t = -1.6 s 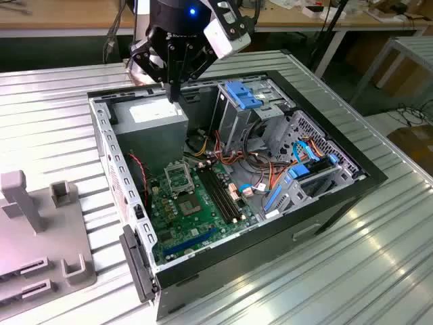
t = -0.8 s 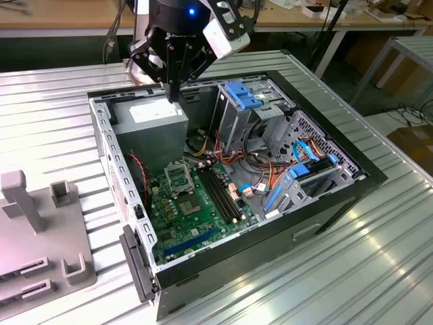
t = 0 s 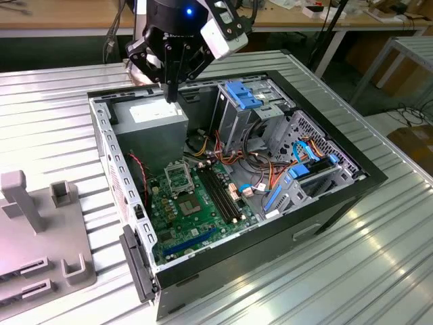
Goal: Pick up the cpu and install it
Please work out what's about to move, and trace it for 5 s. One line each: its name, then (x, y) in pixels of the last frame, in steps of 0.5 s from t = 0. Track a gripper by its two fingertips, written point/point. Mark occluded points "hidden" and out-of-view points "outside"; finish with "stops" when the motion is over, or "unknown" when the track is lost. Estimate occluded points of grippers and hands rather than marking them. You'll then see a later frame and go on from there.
gripper: (172, 99)/(169, 99) (171, 99)/(168, 99) (169, 99)/(166, 100) (165, 100)/(162, 100) (162, 100)/(159, 101) (159, 101)/(156, 101) (157, 101)/(154, 102) (155, 101)/(152, 102) (154, 102)/(151, 102) stops

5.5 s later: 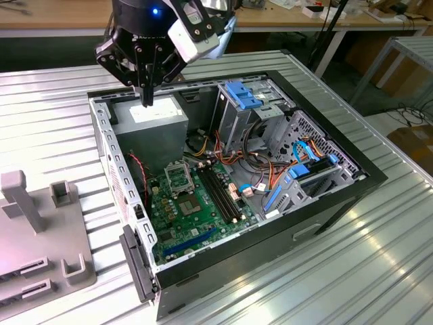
gripper: (148, 103)/(145, 103) (147, 103)/(144, 103) (146, 103)/(142, 103) (144, 103)/(141, 104) (143, 103)/(140, 104) (141, 104)/(138, 104) (140, 104)/(136, 104) (138, 104)/(135, 105) (136, 104)/(132, 105) (134, 105)/(131, 105) (132, 105)/(129, 105)

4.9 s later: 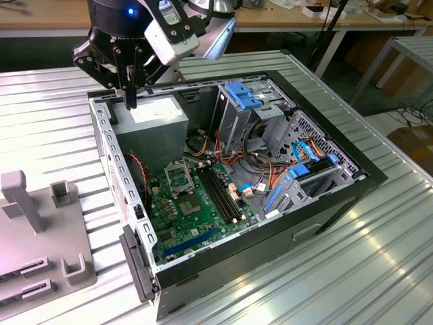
gripper: (133, 105)/(129, 105) (131, 105)/(127, 106) (129, 106)/(125, 106) (127, 106)/(123, 106) (125, 106)/(121, 107) (123, 107)/(119, 107) (121, 107)/(117, 107) (119, 107)/(115, 107) (117, 107)/(113, 108) stops

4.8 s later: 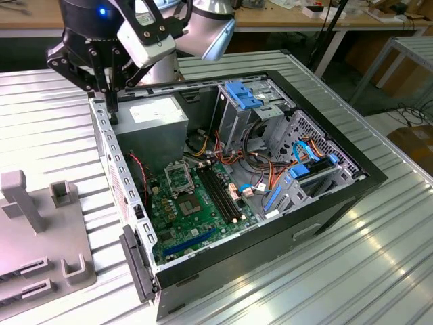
gripper: (114, 108)/(110, 108) (113, 108)/(110, 108) (113, 108)/(110, 108) (112, 108)/(108, 109) (110, 108)/(107, 109) (110, 108)/(106, 109) (109, 109)/(105, 109) (106, 109)/(102, 110) (104, 109)/(100, 110) (102, 110)/(98, 110) (99, 110)/(95, 111)

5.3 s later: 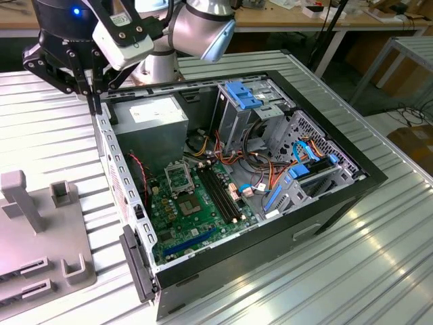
gripper: (98, 110)/(94, 111) (96, 111)/(92, 111) (93, 111)/(90, 111) (91, 111)/(87, 112) (88, 112)/(84, 112) (85, 112)/(81, 113) (82, 113)/(78, 113) (77, 113)/(74, 114) (75, 114)/(71, 114) (72, 114)/(68, 115) (69, 115)/(65, 115)

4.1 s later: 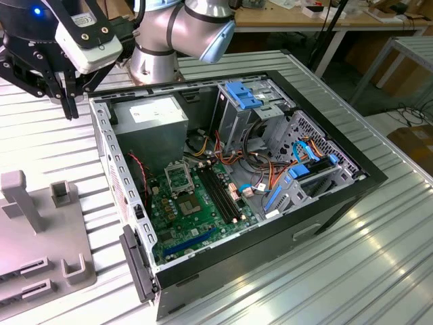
gripper: (74, 114)/(70, 114) (72, 114)/(68, 115) (69, 115)/(65, 115) (67, 115)/(63, 116) (64, 115)/(60, 116) (61, 116)/(57, 116) (58, 116)/(54, 117) (56, 117)/(52, 117) (53, 117)/(49, 118) (51, 118)/(46, 118) (48, 118)/(44, 118)

